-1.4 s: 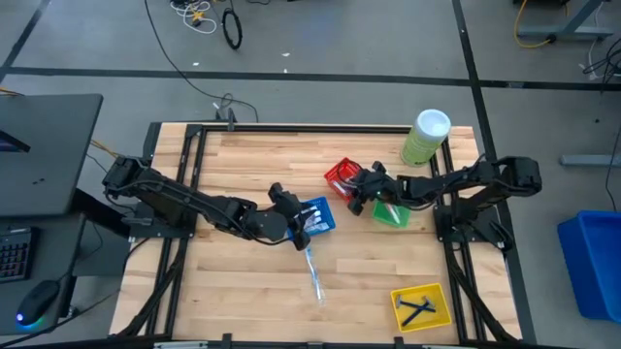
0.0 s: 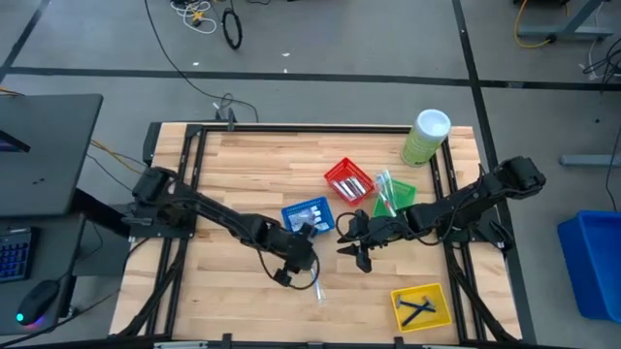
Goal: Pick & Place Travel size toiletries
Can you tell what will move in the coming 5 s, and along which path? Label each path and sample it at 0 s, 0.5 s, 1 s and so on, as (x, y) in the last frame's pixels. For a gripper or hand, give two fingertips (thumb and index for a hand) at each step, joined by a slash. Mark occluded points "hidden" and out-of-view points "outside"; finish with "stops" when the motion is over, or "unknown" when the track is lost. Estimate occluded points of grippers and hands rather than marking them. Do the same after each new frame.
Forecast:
blue toothbrush in clear wrapper: (314, 275) (314, 275) (317, 271) (330, 259) (335, 254) (337, 250) (339, 247) (339, 246) (357, 230) (375, 214) (389, 202)
human hand: outside outside outside (23, 286)/(34, 292) (28, 287)/(39, 294) (35, 287)/(45, 298) (39, 288)/(49, 300) (35, 287)/(46, 300) stops
robot's left gripper: (315, 259)/(312, 267) (315, 267)/(308, 275) (314, 271)/(312, 272) (329, 252)/(328, 252) (333, 247)/(332, 247) (336, 243)/(335, 244) (337, 244)/(336, 244) (338, 242)/(335, 245) (337, 231)/(336, 236) (312, 210)/(313, 215) (305, 209)/(306, 214)
robot's right gripper: (338, 252)/(338, 243) (339, 251)/(339, 242) (338, 250)/(338, 241) (338, 255)/(339, 246) (335, 251)/(337, 243) (332, 254)/(333, 247) (333, 252)/(333, 249) (332, 248)/(332, 246) (346, 217)/(347, 215) (380, 191)/(382, 190) (385, 197)/(389, 194)

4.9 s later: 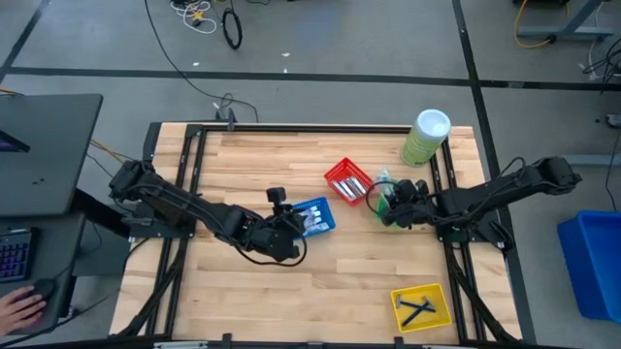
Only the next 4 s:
robot's left gripper: (305, 209)/(307, 214) (301, 211)/(302, 216) (258, 197)/(259, 201) (236, 195)/(236, 198) (225, 195)/(225, 198) (232, 192)/(232, 196) (235, 199)/(235, 202) (240, 207)/(240, 210) (239, 218)/(239, 221)
robot's right gripper: (385, 196)/(388, 194) (383, 200)/(390, 193) (382, 197)/(383, 188) (406, 226)/(403, 219) (410, 226)/(409, 224) (396, 216)/(396, 216) (392, 214)/(392, 214) stops

